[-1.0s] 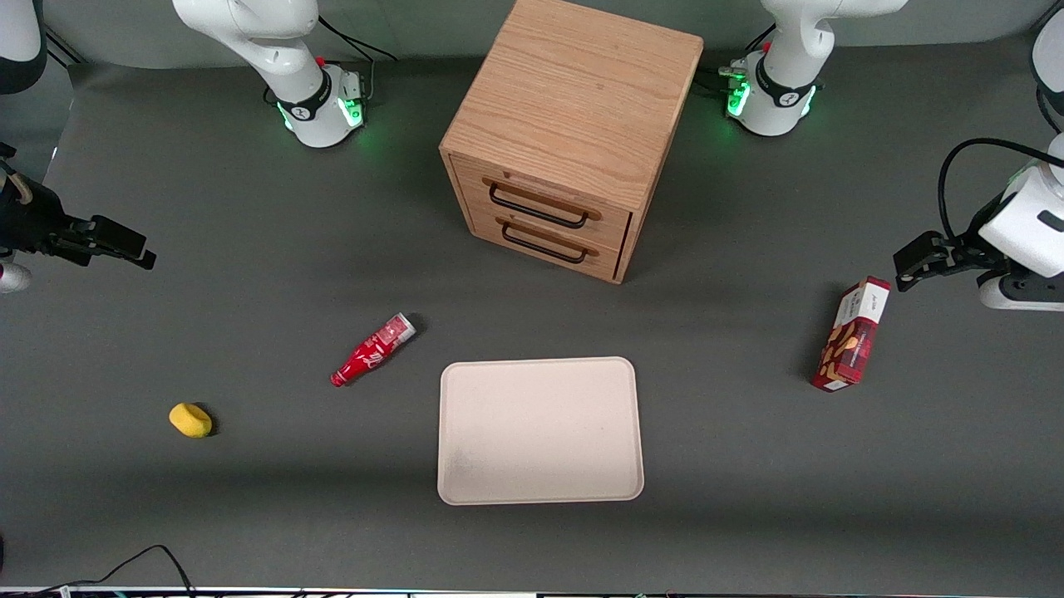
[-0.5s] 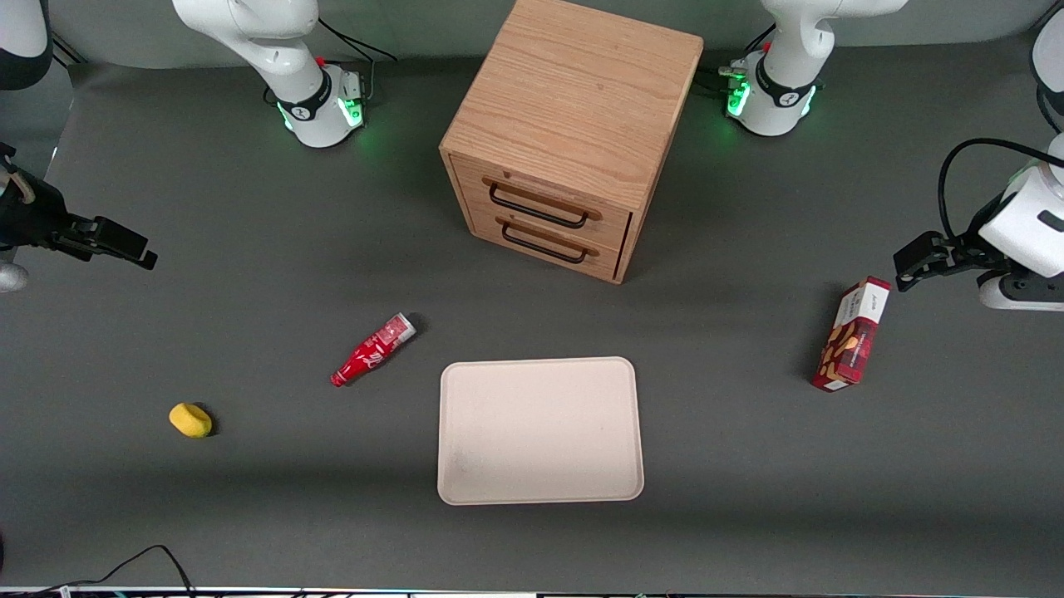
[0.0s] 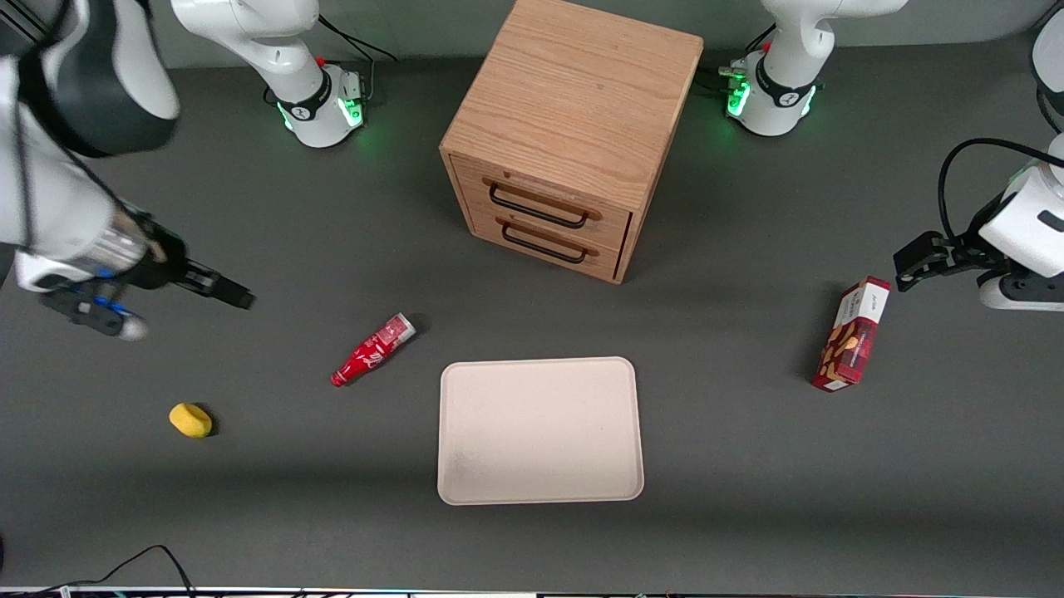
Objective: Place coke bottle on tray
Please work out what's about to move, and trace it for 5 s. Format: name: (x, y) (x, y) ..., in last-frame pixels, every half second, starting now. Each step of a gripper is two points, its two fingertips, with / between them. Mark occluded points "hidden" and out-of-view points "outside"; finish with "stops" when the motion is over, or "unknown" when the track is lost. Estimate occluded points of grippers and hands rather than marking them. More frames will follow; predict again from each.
red coke bottle: (374, 349) (374, 349) (374, 349) (374, 349) (375, 353) (359, 366) (363, 382) (412, 400) (444, 420) (454, 427) (458, 427)
gripper: (200, 282)/(247, 302) (320, 320)/(356, 348) (353, 324)/(381, 354) (366, 332)/(390, 362) (375, 342)/(389, 359) (363, 352)/(378, 371) (339, 372)/(365, 383) (425, 388)/(454, 389) (427, 422)/(454, 417) (442, 425)/(467, 421) (451, 422)/(476, 419)

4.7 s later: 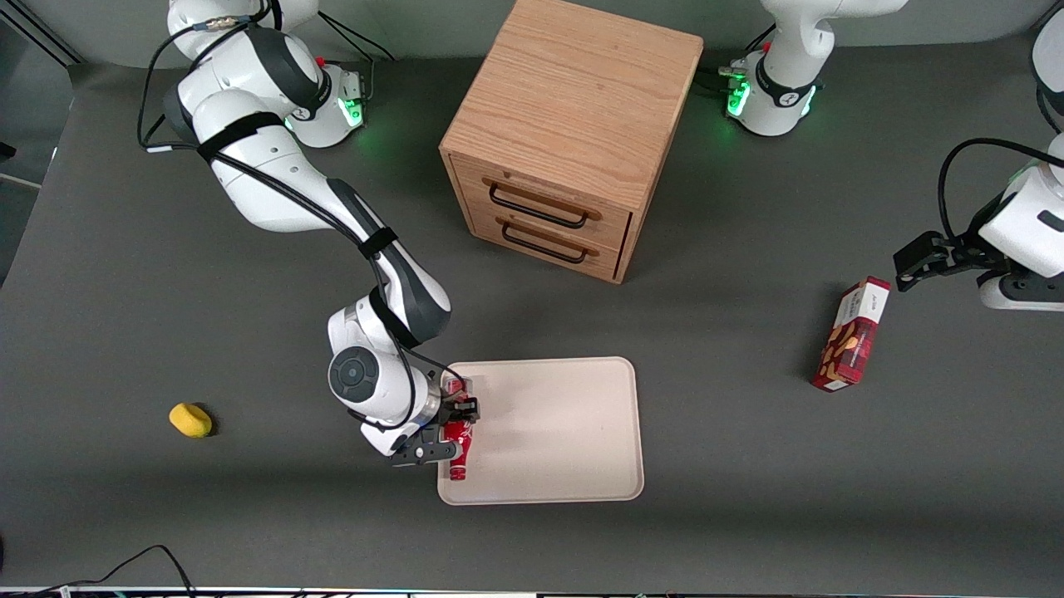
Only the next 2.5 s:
red coke bottle: (457, 427) (459, 427) (461, 427) (468, 427) (477, 427) (482, 427)
gripper: (448, 423)/(473, 419) (447, 424)/(477, 421) (439, 425)/(481, 421) (431, 435)/(476, 432) (334, 391)/(386, 390) (222, 319)/(277, 322)

